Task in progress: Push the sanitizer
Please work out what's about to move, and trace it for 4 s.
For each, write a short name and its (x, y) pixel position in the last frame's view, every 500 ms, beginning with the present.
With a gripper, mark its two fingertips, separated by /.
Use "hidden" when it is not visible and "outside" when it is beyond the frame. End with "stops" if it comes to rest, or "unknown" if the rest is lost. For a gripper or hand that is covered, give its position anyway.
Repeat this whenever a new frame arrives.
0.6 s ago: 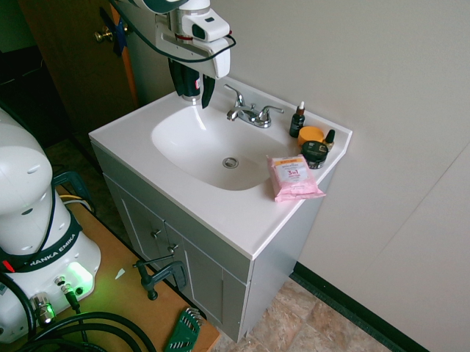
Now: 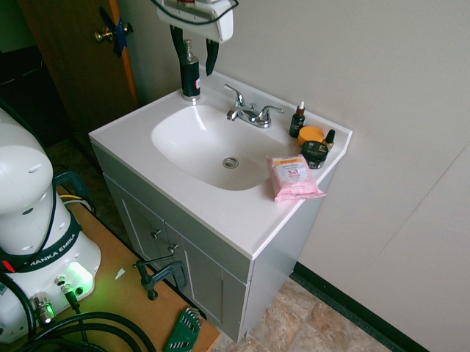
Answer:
gripper: (210, 70)/(187, 59) (211, 29)/(188, 21) (200, 18)/(182, 13) (187, 26)/(183, 25) (186, 32)/(186, 32) (187, 34)/(187, 34) (187, 37)/(187, 37) (185, 41)/(185, 41) (197, 17)/(197, 17)

